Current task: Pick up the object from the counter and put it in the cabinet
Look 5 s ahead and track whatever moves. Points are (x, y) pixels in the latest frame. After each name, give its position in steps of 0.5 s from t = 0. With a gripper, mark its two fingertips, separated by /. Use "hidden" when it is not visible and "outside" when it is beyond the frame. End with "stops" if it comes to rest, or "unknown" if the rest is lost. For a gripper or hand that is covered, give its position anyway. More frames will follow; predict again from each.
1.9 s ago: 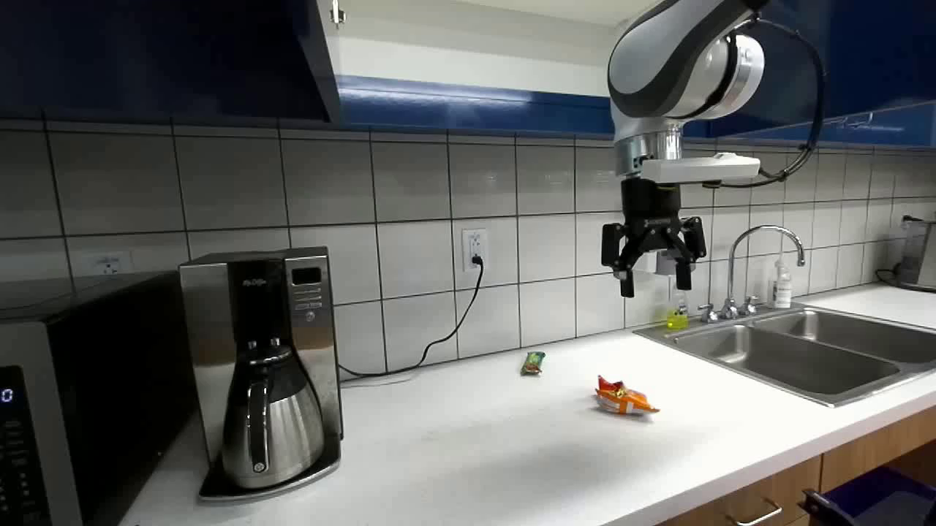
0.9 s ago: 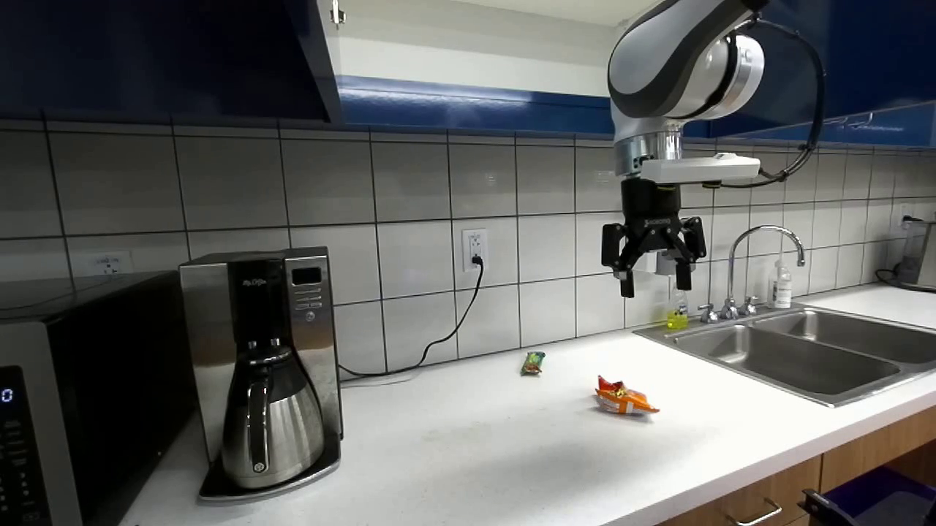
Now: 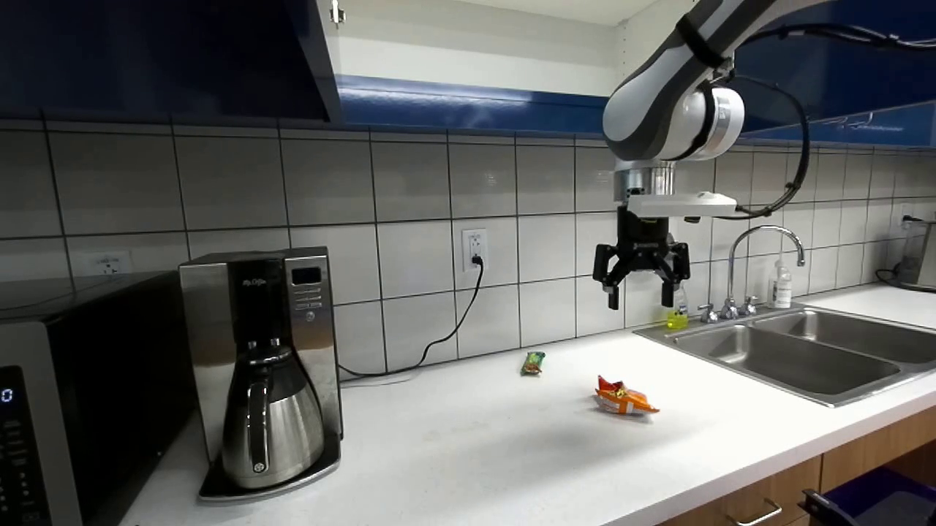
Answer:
gripper: (665, 306)/(617, 309) (651, 323)/(605, 323) (653, 342)/(606, 342) (650, 363)/(604, 359) (648, 375)/(603, 371) (646, 381)/(602, 375) (644, 388)/(600, 383) (641, 391)/(598, 385) (635, 394)/(600, 389) (620, 394)/(610, 392) (612, 391)/(612, 391)

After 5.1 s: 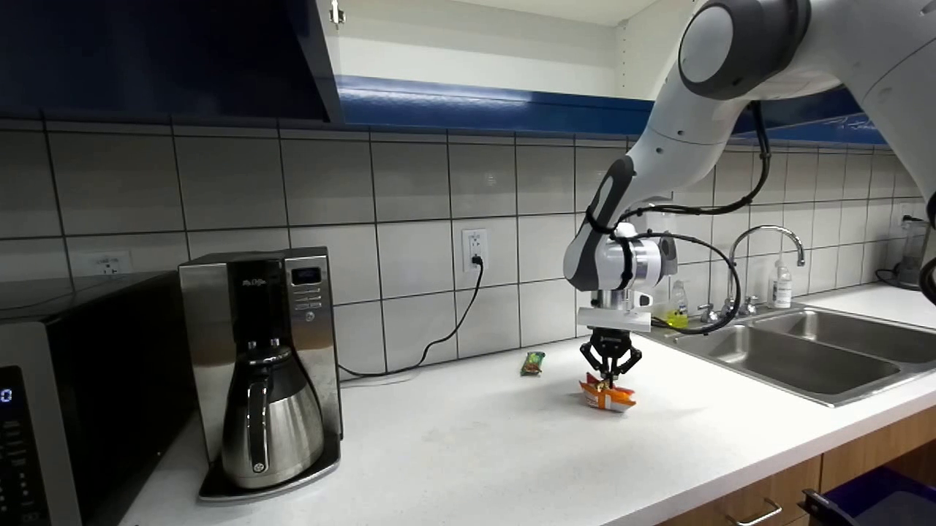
orange snack bag: (607, 394) (602, 392) (604, 386) (608, 378) (612, 351) (616, 293) (626, 216) (628, 137) (614, 79) (589, 51) (570, 42)
gripper: (610, 391)/(610, 391) (603, 387)/(603, 387) (597, 382)/(597, 382) (598, 372)/(598, 372) (609, 354)/(609, 354) (613, 294)/(612, 294) (624, 207)/(623, 207) (628, 127)/(627, 127) (616, 64)/(615, 64) (586, 40)/(586, 40) (569, 31)/(568, 31)

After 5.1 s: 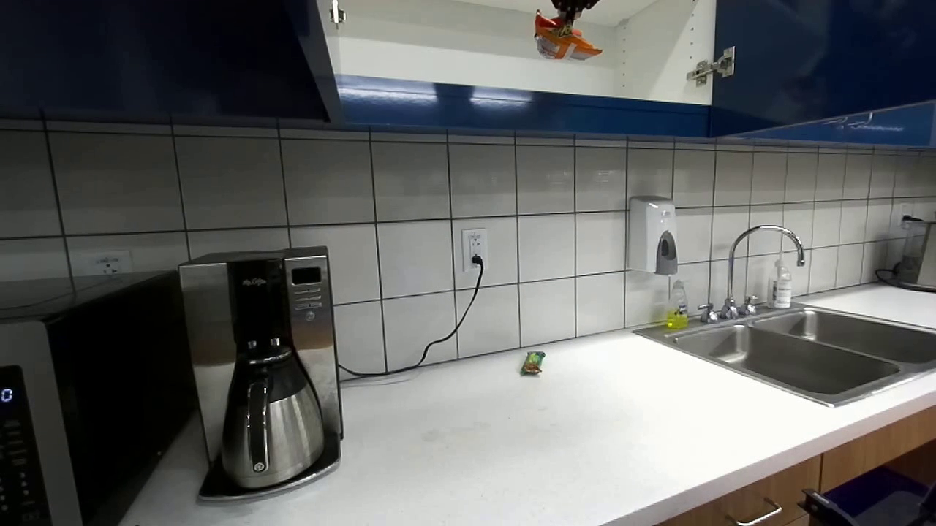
orange snack bag: (565, 39) (550, 55) (536, 70) (523, 82) (514, 86) stops
gripper: (565, 33)/(564, 33) (552, 54)/(552, 54) (538, 71)/(538, 71) (528, 79)/(527, 79) (535, 79)/(518, 80) (547, 69)/(507, 71) (547, 66)/(507, 68) (546, 66)/(505, 67) (554, 56)/(512, 56) (578, 53)/(533, 53) (606, 75)/(559, 78)

